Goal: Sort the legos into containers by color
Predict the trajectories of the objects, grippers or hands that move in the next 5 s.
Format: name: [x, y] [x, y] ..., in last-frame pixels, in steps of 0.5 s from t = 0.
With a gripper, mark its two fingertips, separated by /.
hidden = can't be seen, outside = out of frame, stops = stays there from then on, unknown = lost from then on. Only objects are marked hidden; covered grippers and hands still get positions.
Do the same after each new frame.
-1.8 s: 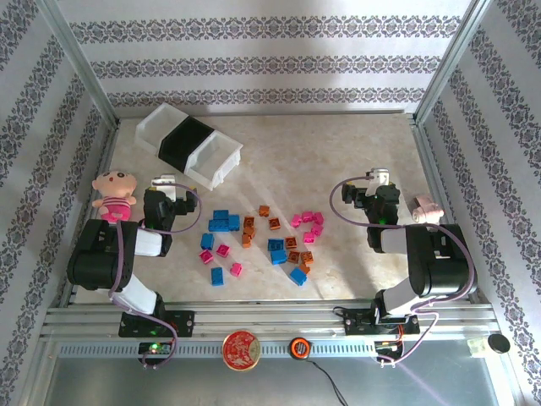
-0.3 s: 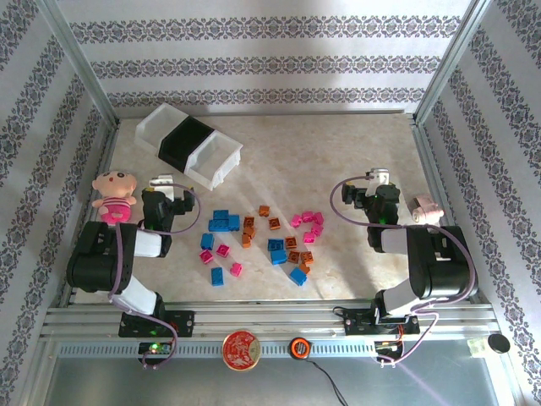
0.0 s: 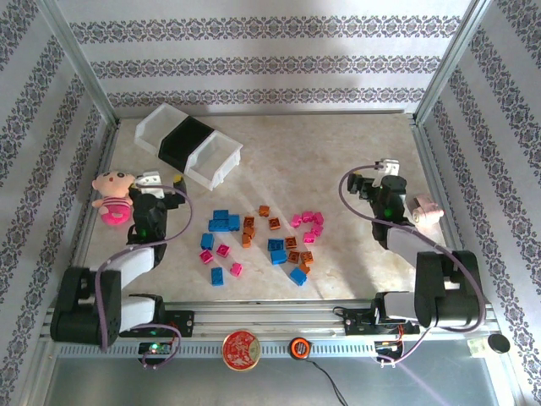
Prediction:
white and black three-compartment bin: [188, 145] [188, 145] [188, 145] [188, 147] [188, 148] [208, 155] [249, 167] [250, 168] [250, 168] [255, 168] [260, 169]
robot's left gripper: [145, 181]/[176, 177] [147, 168]/[166, 155] [173, 141]/[195, 131] [184, 157]/[206, 158] [186, 148]/[203, 152] [218, 157]/[222, 158] [260, 171]/[269, 171] [236, 151]/[264, 150] [208, 174]/[236, 176] [218, 182]/[242, 186] [220, 188]/[243, 190]
robot's right gripper: [357, 173]/[386, 176] [369, 171]/[388, 190] [329, 179]/[349, 192] [328, 183]/[349, 195] [328, 184]/[350, 196] [326, 183]/[348, 195] [290, 180]/[309, 187] [294, 174]/[307, 180] [296, 175]/[304, 176] [309, 167]/[312, 168] [309, 170]/[314, 171]

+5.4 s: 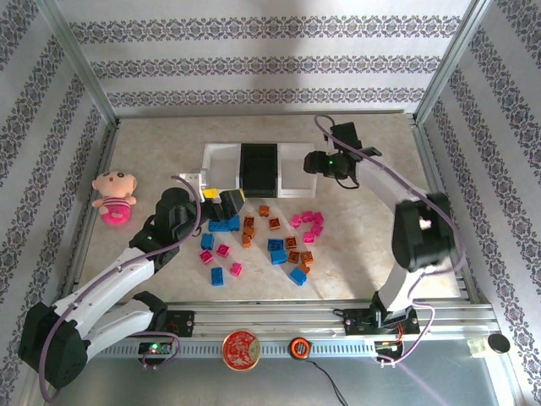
orange lego brick: [274, 223] [274, 223] hidden hidden hidden hidden [297, 180] stops
robot's left gripper: [218, 191]/[242, 192] [218, 200]/[240, 200] [214, 205]/[235, 206] [212, 204]/[232, 205] [210, 206]/[231, 206] [205, 209]/[228, 208] [214, 222]/[236, 221] [227, 262]/[245, 270] [233, 268]/[244, 273] [236, 249]/[240, 250] [262, 177]/[266, 177]
robot's right gripper: [308, 167]/[326, 170] [276, 221]/[295, 215] [262, 227]/[279, 220] [265, 226]/[279, 220] [273, 224]/[280, 221] [286, 169]/[293, 169] [283, 167]/[301, 167] [291, 195]/[310, 195] [291, 192]/[310, 192] [296, 201]/[315, 200] [302, 215]/[321, 214]

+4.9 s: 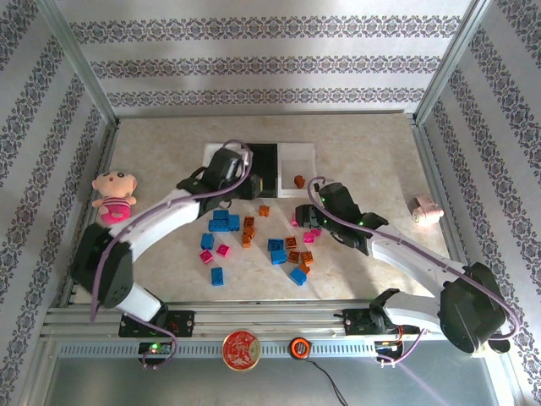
blue lego brick: [298, 276] [298, 276] [298, 276] hidden hidden hidden hidden hidden [219, 173] [215, 177] [215, 178]
orange lego brick: [304, 268] [304, 268] [304, 268] hidden hidden hidden hidden [292, 262] stops
robot's left gripper: [253, 185]/[258, 185] [264, 170]/[270, 170] [256, 162]/[273, 162] [231, 195]/[256, 196] [216, 208]/[240, 209] [213, 212]/[238, 212] [208, 214]/[234, 214] [199, 216]/[225, 215] [197, 232]/[221, 230] [209, 254]/[229, 255] [209, 270]/[230, 274]
robot's right gripper: [300, 212]/[319, 211] [311, 220]/[331, 220] [315, 225]/[335, 225] [294, 262]/[313, 257] [294, 285]/[311, 278] [281, 281]/[295, 273] [277, 280]/[283, 276] [219, 189]/[225, 187] [211, 170]/[224, 169] [222, 178]/[239, 176] [257, 206]/[274, 202]

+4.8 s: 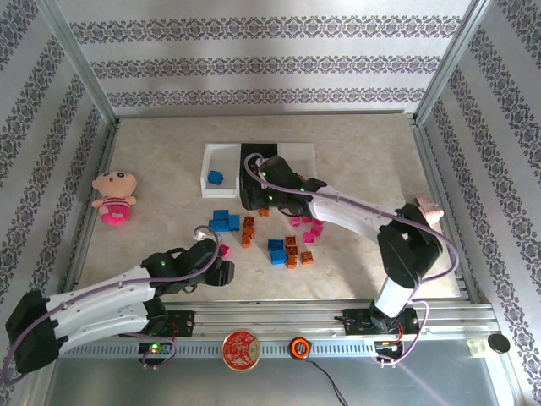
robot's left gripper: [209, 267]/[230, 270] [211, 275]/[228, 279] [217, 275]/[225, 277] [219, 203]/[228, 202] [223, 166]/[230, 165] [219, 155]/[236, 152] [195, 179]/[220, 172] [186, 196]/[207, 183] [201, 195]/[216, 185] [206, 188]/[219, 180] [213, 189]/[225, 181]
robot's right gripper: [245, 198]/[262, 194] [264, 204]/[281, 200] [269, 204]/[287, 200] [277, 207]/[295, 203] [283, 216]/[301, 214] [285, 223]/[304, 220] [245, 241]/[262, 235] [237, 246]/[253, 242] [242, 246]/[253, 244] [246, 248]/[252, 246] [295, 186]/[300, 186]

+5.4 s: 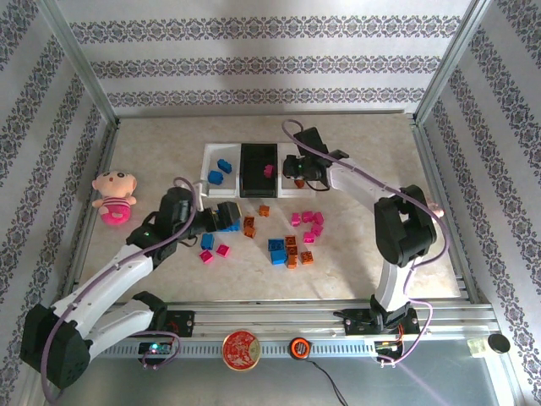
robot's left gripper: [217, 215]/[238, 210] [232, 233]/[256, 238] [237, 236]/[259, 242] [246, 230]/[263, 234] [244, 234]/[256, 237] [248, 220]/[267, 225] [243, 234]/[259, 238] [248, 234]/[256, 236] [290, 186]/[298, 187] [295, 164]/[306, 164] [287, 167]/[307, 166]
robot's right gripper: [288, 170]/[294, 170] [286, 171]/[303, 173] [297, 185]/[314, 187] [299, 188]/[316, 190] [305, 191]/[322, 194] [312, 198]/[329, 202] [313, 198]/[330, 201] [314, 197]/[331, 201] [318, 204]/[335, 207] [316, 217]/[333, 220] [298, 241]/[315, 240]

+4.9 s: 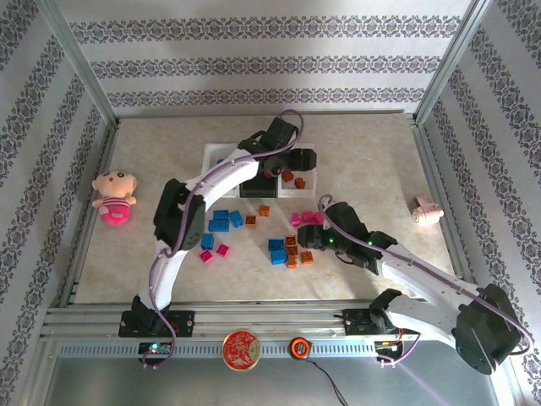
orange lego brick: [307, 257] hidden hidden hidden hidden hidden hidden hidden [287, 165] stops
robot's left gripper: [293, 162]/[312, 162] [250, 190]/[274, 191] [229, 211]/[253, 212] [223, 213]/[247, 214] [213, 215]/[238, 215] [208, 222]/[234, 222] [204, 232]/[230, 230] [198, 259]/[220, 256] [196, 264]/[215, 260] [196, 264]/[212, 260] [196, 254]/[213, 252]
robot's right gripper: [300, 234]/[317, 234] [303, 252]/[318, 251] [301, 260]/[317, 258] [300, 259]/[313, 257] [306, 224]/[314, 223] [293, 170]/[301, 171] [286, 168]/[303, 169] [289, 194]/[306, 194] stops

